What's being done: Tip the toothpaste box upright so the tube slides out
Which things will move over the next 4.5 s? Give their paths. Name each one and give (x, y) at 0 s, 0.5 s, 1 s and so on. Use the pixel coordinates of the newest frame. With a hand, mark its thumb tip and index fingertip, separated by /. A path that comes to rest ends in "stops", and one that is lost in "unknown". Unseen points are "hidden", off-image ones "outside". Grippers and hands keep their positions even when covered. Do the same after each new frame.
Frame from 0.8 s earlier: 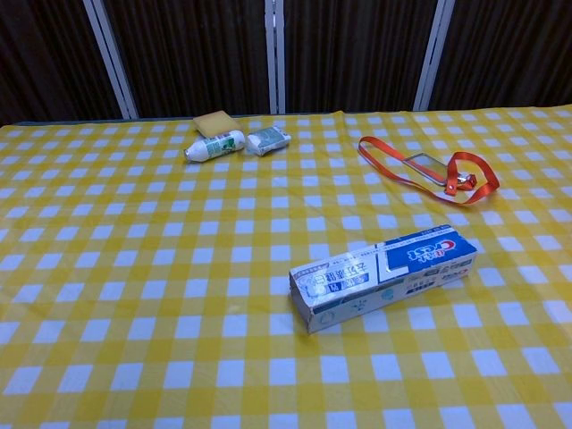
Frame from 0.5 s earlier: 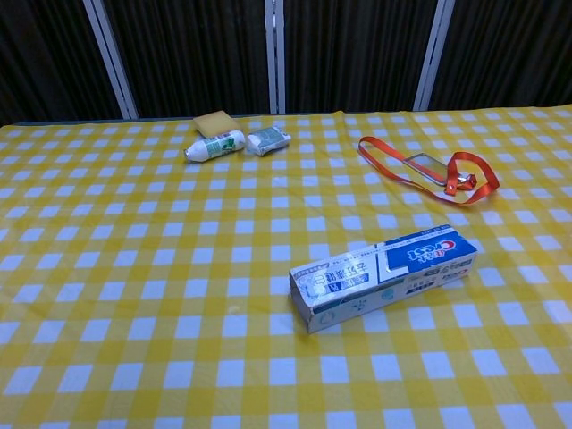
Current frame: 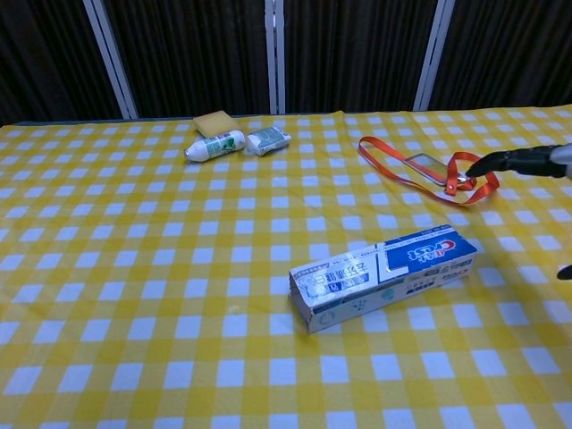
blue and white toothpaste box: (382, 278) (383, 278) (387, 277) (380, 224) (399, 91) (407, 28) (417, 22) (446, 18) (455, 86) (414, 207)
toothpaste tube: hidden hidden hidden hidden hidden (350, 141) (345, 164) (349, 166) (357, 174) (364, 177)
five-fingered robot hand: (559, 275)/(467, 174) (457, 297)/(390, 228) (417, 284)/(381, 244) (412, 236)/(373, 196) outside outside outside outside (527, 58)/(477, 30) (483, 177)/(443, 114)

